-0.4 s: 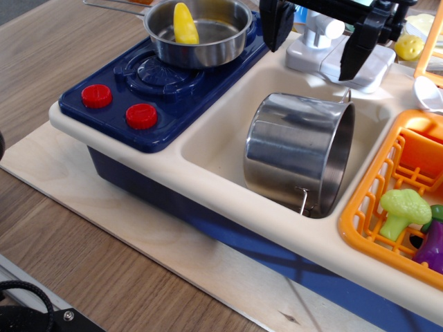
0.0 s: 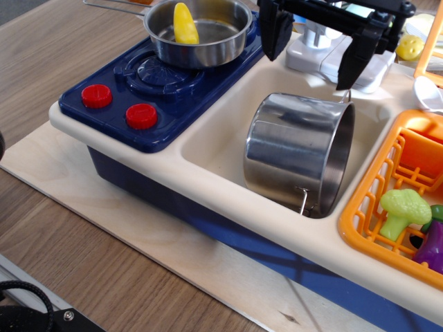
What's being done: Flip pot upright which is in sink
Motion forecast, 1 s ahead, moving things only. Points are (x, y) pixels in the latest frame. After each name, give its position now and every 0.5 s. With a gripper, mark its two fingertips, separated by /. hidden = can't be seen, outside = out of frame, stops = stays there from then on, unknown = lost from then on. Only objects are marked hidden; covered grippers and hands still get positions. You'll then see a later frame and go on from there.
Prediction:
black gripper: (271, 60)/(342, 89) (316, 89)/(382, 136) (309, 110)/(360, 160)

